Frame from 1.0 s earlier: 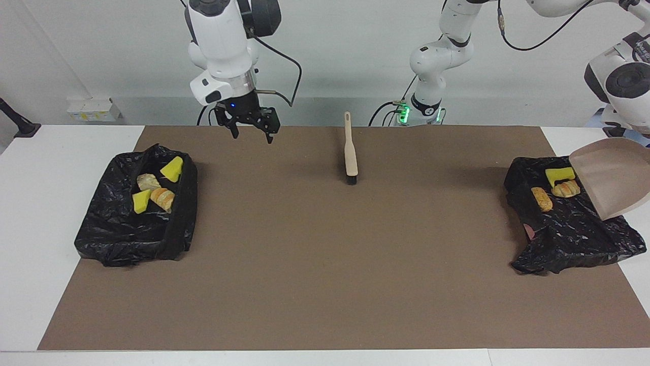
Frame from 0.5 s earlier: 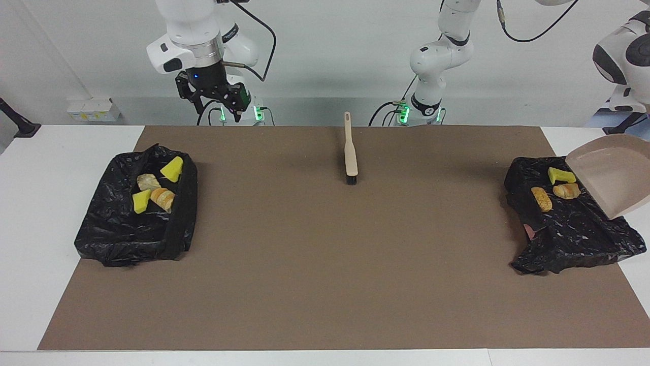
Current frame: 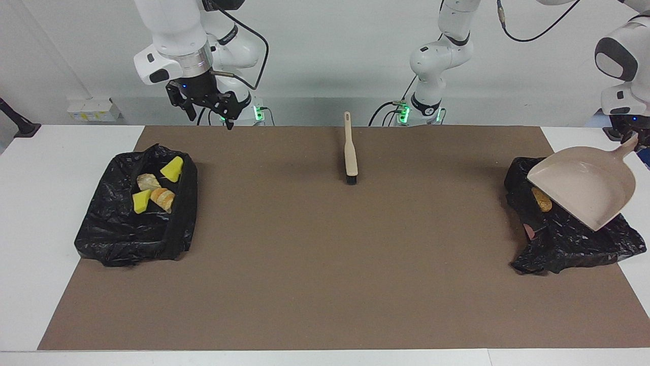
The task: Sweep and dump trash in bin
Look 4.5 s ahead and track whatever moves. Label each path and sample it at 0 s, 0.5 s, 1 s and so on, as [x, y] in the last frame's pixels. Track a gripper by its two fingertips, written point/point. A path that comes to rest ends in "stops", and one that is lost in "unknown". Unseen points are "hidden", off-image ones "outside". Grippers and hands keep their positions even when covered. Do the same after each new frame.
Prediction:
beige dustpan: [586, 184] [566, 191] [509, 206] [446, 216] [394, 234] [366, 247] [359, 250] stops
robot's left gripper: [626, 142]/[638, 148] [579, 144]/[591, 148] [507, 158]/[518, 160] [430, 168]/[440, 168] [372, 189]/[381, 188] [351, 206]/[360, 206] [349, 209]/[374, 206] [403, 209]/[433, 207] [464, 197]/[496, 197] [496, 179]/[529, 179]
robot's right gripper: [195, 119]/[229, 127] [193, 119]/[227, 127] [191, 121]/[226, 127] [180, 127]/[216, 131] stops

